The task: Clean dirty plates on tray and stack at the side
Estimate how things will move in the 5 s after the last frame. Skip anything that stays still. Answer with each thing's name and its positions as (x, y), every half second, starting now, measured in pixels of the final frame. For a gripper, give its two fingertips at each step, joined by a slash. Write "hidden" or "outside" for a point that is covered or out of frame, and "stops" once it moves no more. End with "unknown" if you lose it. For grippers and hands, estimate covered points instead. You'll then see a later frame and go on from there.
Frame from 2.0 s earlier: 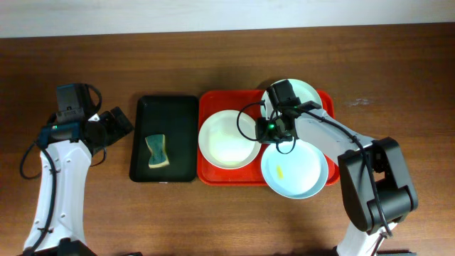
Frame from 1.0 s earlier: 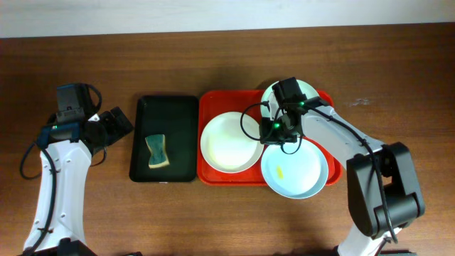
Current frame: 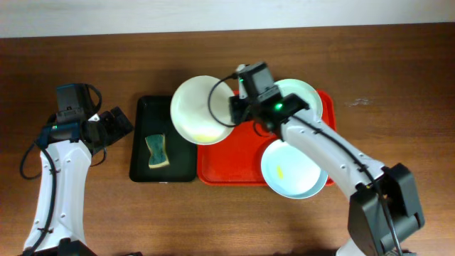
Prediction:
white plate: (203, 110) (184, 93) (178, 100) (173, 100) (170, 97) (166, 106) (168, 106) (178, 102) (198, 104) (220, 95) (302, 97)
robot's right gripper: (233, 103)/(233, 103) (217, 87)/(217, 87) (210, 93)/(210, 93) (201, 89)/(201, 89) (189, 88)/(189, 88) (174, 93)/(174, 93) (175, 93)/(175, 93) (178, 91)/(178, 91) (227, 92)/(227, 92) (249, 86)/(249, 86) (337, 105)/(337, 105)

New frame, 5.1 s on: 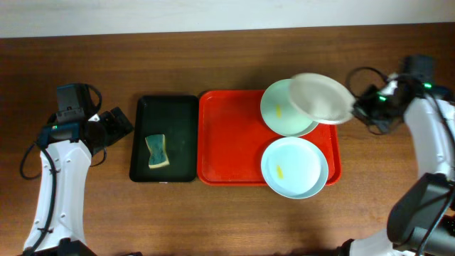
white plate: (322, 98) (341, 109) (359, 119) (372, 127) (368, 125) stops
light blue plate: (294, 168) (294, 168) (294, 168) (294, 168) (294, 168) (294, 168) (293, 167) (291, 165) (288, 163) (269, 161) (247, 153)
robot's right gripper: (354, 113)/(354, 113) (407, 147)/(407, 147) (401, 152)/(401, 152) (393, 147)/(393, 147) (377, 142)/(389, 156) (335, 152)/(353, 160) (322, 166)/(336, 168) (320, 167)/(331, 169) (318, 171)/(318, 171) (302, 169)/(302, 170) (274, 161)/(274, 161)

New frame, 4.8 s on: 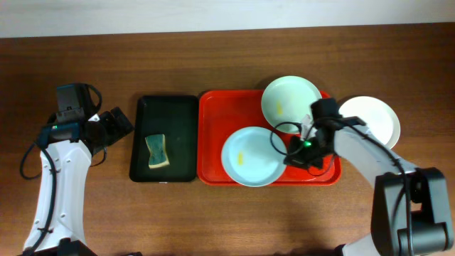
light blue plate: (254, 156) (237, 149) (238, 148) (240, 147) (240, 143) stops
robot's left gripper: (93, 144)/(124, 124) (93, 144)/(124, 124) (93, 144)/(124, 124) (93, 144)/(124, 124) (93, 144)/(124, 124) (93, 144)/(124, 124) (93, 144)/(124, 124) (93, 144)/(124, 124) (93, 144)/(124, 124) (98, 151)/(128, 130) (134, 147)/(145, 143)
robot's right gripper: (284, 162)/(284, 162) (267, 154)/(268, 154) (268, 150)/(274, 152) (270, 151)/(273, 152) (266, 149)/(275, 151) (266, 137)/(277, 136) (269, 136)/(275, 135) (272, 139)/(272, 139) stops

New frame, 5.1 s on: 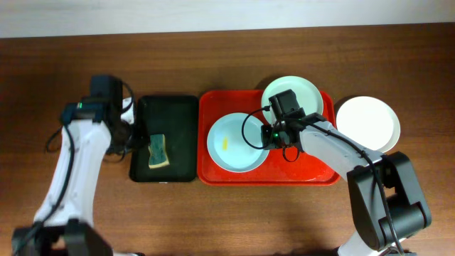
light blue plate: (238, 143) (237, 142) (237, 142) (237, 142) (237, 142) (237, 142) (231, 146) stops
green and yellow sponge: (157, 151) (157, 151) (157, 151) (157, 151) (157, 151) (159, 151) (160, 148) (164, 139) (168, 147) (168, 150) (168, 141)
robot's left gripper: (137, 145)/(146, 143) (141, 145)/(155, 142) (149, 149)/(160, 146) (153, 150)/(163, 147) (153, 152)/(160, 150) (157, 152)/(160, 151) (160, 148)/(160, 148) (161, 136)/(161, 136) (169, 145)/(169, 145) (169, 151)/(169, 151) (168, 132)/(168, 132)
robot's right gripper: (268, 139)/(269, 139) (268, 139)/(269, 139) (268, 139)/(269, 139) (268, 139)/(269, 139) (268, 139)/(269, 139) (264, 139)/(272, 139) (261, 141)/(261, 141) stops

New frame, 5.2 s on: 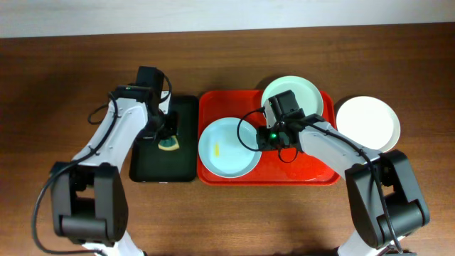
green and yellow sponge: (168, 136) (180, 141) (200, 136) (211, 140) (216, 146) (220, 141) (219, 142) (217, 146) (221, 146) (223, 144) (220, 146)
robot's left gripper: (168, 133)/(168, 133) (174, 128)/(174, 128) (205, 129)/(205, 129) (213, 140)/(213, 140) (219, 147)/(219, 147) (222, 145)/(222, 145) (221, 136)/(221, 136) (218, 146)/(218, 146) (228, 146)/(228, 146) (223, 140)/(223, 140) (220, 145)/(220, 145)

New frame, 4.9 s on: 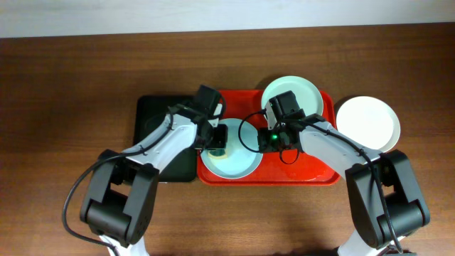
green and yellow sponge: (218, 145) (227, 147) (226, 146) (223, 145) (239, 148) (231, 146) (218, 142) (227, 146) (237, 151) (219, 148) (224, 152)
robot's left gripper: (219, 143)/(219, 143) (229, 147)/(229, 147) (231, 141)/(231, 141) (217, 147)/(217, 147) (243, 147)/(243, 147) (231, 145)/(231, 145) (219, 139)/(219, 139) (229, 140)/(229, 140) (239, 151)/(239, 151) (212, 147)/(212, 147) (222, 148)/(222, 148)

